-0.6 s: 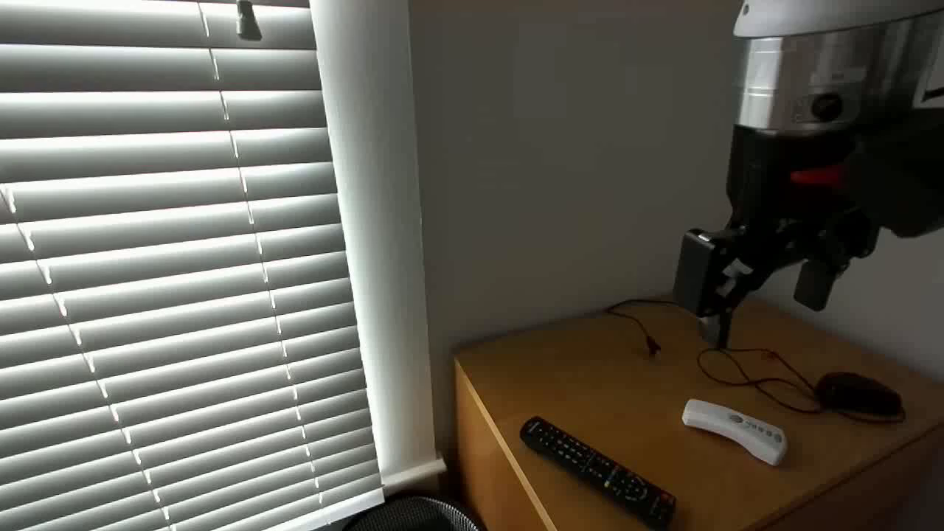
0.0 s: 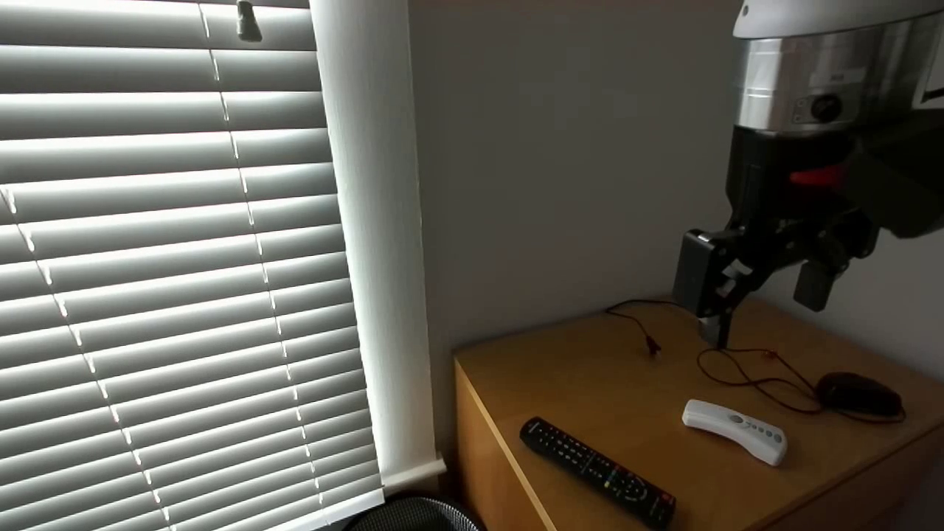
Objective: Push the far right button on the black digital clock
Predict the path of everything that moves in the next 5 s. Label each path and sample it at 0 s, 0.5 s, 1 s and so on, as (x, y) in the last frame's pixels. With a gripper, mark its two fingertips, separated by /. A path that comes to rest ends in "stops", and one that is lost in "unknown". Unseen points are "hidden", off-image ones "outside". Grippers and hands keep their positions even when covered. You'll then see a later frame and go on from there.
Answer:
gripper: (804, 307)/(715, 340) (804, 307)/(715, 340) (804, 306)/(715, 339) (816, 232)/(739, 247) (869, 256)/(793, 258) (903, 304)/(829, 292) (926, 344)/(854, 324) (921, 340)/(851, 321) (897, 350)/(844, 336) (868, 352)/(855, 349) (867, 365)/(867, 364)

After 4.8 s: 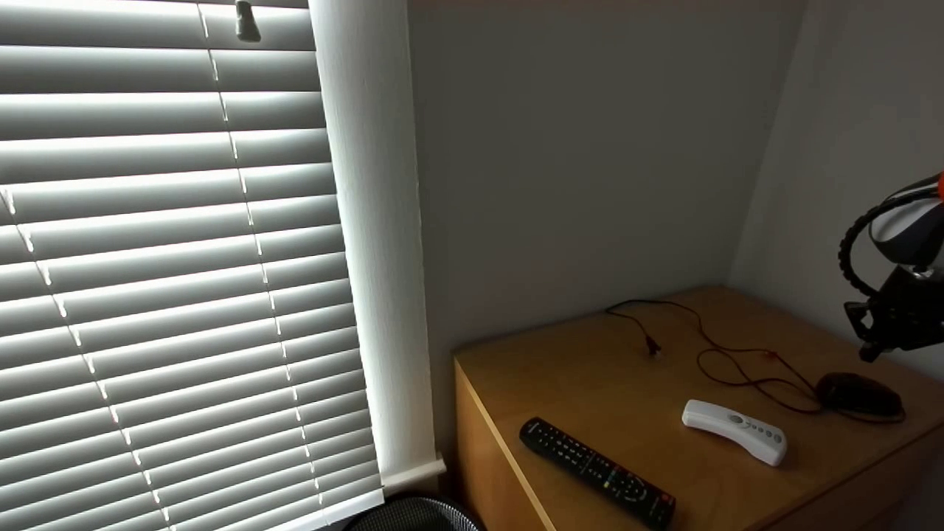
gripper: (866, 358)/(865, 358) (868, 370)/(867, 370) (875, 370)/(874, 370) (879, 375)/(878, 375) (875, 378)/(874, 377) (879, 378)/(878, 378) (879, 378)/(879, 377) (871, 375)/(871, 375) (858, 346)/(858, 346) (892, 342)/(869, 337) (938, 317)/(883, 314)

